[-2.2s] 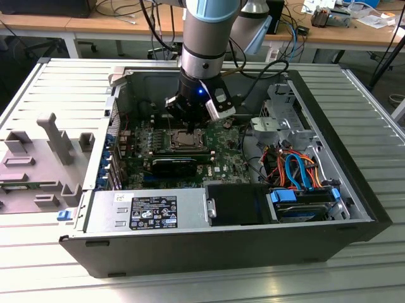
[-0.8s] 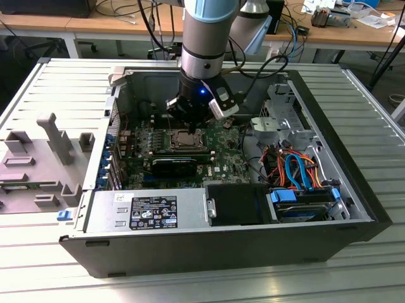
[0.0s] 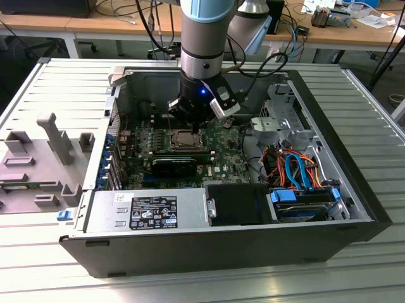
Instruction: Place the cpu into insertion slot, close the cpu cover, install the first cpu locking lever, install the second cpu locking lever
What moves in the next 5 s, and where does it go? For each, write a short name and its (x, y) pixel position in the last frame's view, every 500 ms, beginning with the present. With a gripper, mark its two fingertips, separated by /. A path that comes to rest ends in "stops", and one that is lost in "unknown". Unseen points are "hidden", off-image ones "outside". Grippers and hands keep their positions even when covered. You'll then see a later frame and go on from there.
gripper: (195, 132)/(195, 132) (195, 134)/(195, 134) (195, 134)/(195, 134) (194, 134)/(194, 134) (191, 134)/(191, 134) (190, 134)/(189, 134) (185, 134)/(185, 134) (179, 133)/(179, 133) (175, 131)/(174, 131) (174, 130)/(173, 130) (170, 127)/(170, 127)

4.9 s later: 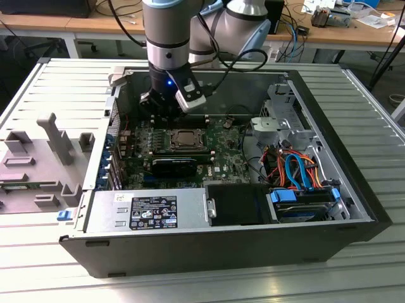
gripper: (171, 128)/(171, 128) (165, 125)/(165, 125) (163, 121)/(163, 121) (162, 117)/(162, 117) (162, 115)/(161, 115) (162, 111)/(162, 111) (163, 111)/(163, 111) (165, 111)/(165, 111) (166, 112)/(166, 112) (167, 114)/(167, 114) (169, 114)/(169, 114)

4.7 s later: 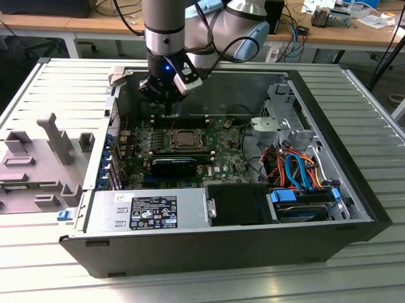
metal CPU locking lever: (173, 121) (180, 122) (182, 123) stops
gripper: (168, 114)/(168, 114) (170, 114)/(170, 115) (170, 115)/(170, 115) (170, 115)/(170, 115) (170, 116)/(170, 116) (170, 118)/(170, 118) (171, 120)/(171, 120) (172, 122)/(171, 122) (173, 124)/(172, 124) (174, 125)/(174, 125) (176, 126)/(175, 126)

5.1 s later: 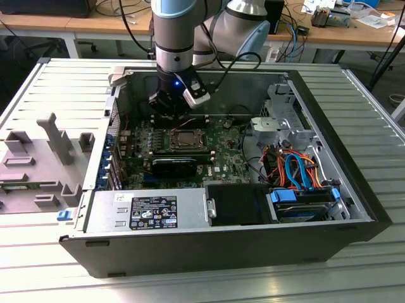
gripper: (176, 126)/(176, 126) (177, 126)/(177, 126) (180, 126)/(179, 126) (182, 127)/(182, 127) (184, 127)/(184, 127) (186, 127)/(186, 127) (187, 127)/(187, 127) (189, 127)/(189, 128) stops

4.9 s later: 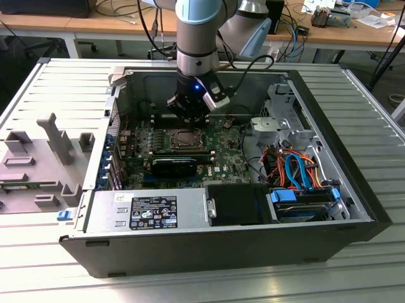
gripper: (191, 128)/(191, 128) (192, 129)/(191, 129) (192, 130)/(192, 130) (193, 130)/(192, 130) (194, 131)/(193, 131) (194, 131)/(194, 131) (194, 130)/(194, 130) (192, 130)/(192, 130) (188, 129)/(188, 129) (183, 129)/(183, 129) (177, 129)/(177, 129)

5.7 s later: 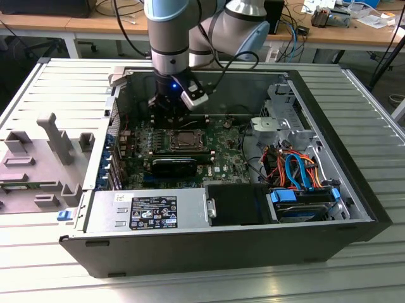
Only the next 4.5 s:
gripper: (176, 128)/(176, 128) (176, 127)/(176, 127) (177, 127)/(176, 127) (178, 128)/(178, 128) (180, 128)/(180, 128) (181, 128)/(180, 128) (182, 129)/(182, 129) (184, 129)/(184, 129) (186, 129)/(186, 129) (189, 129)/(189, 129)

